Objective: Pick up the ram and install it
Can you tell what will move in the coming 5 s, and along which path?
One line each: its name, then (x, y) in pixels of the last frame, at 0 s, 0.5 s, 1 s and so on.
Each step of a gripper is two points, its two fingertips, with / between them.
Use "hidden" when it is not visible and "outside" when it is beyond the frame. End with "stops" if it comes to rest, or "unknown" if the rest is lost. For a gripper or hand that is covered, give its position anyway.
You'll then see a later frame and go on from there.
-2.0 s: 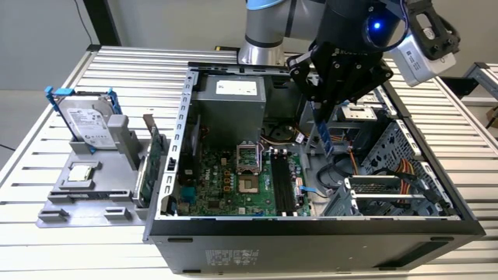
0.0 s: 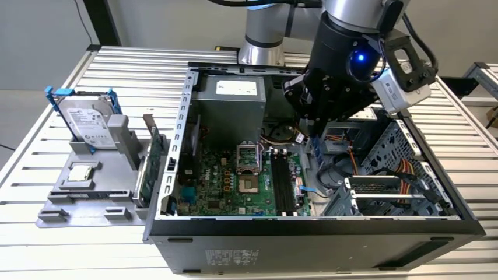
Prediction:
blue RAM stick: (317, 145) (316, 149) (314, 152) (313, 156) (312, 159) (311, 162) (309, 164) (308, 166) (307, 169) (305, 172) (304, 174)
gripper: (314, 133)/(314, 133) (313, 137)/(313, 137) (311, 140)/(311, 140) (310, 144)/(310, 144) (310, 146)/(310, 146) (309, 146)/(309, 146) (308, 150)/(308, 150) (307, 153)/(307, 153) (306, 156)/(306, 156) (304, 159)/(304, 159) (303, 162)/(303, 162)

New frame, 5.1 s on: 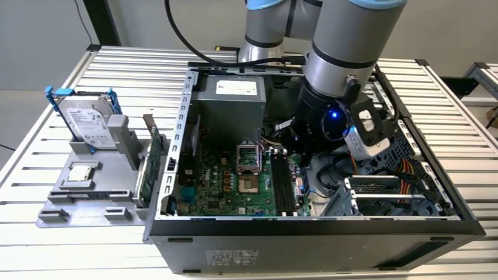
blue RAM stick: (303, 175) (302, 177) (301, 179) (300, 180) (298, 182) (297, 183) (296, 184) stops
gripper: (303, 162)/(303, 162) (302, 165)/(302, 165) (300, 167)/(300, 167) (299, 169)/(299, 169) (298, 171)/(298, 171) (297, 173)/(297, 173) (296, 174)/(296, 174) stops

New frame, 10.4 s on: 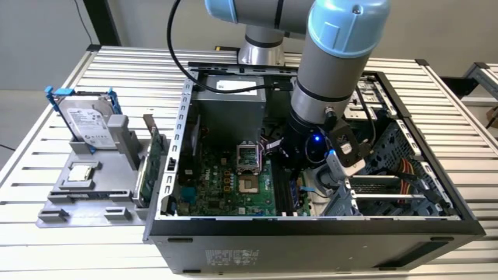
gripper: (293, 176)/(293, 176) (292, 177)/(292, 177) (301, 175)/(283, 175) (314, 172)/(272, 173) (317, 167)/(273, 167) (318, 164)/(274, 164) (294, 168)/(294, 168) stops

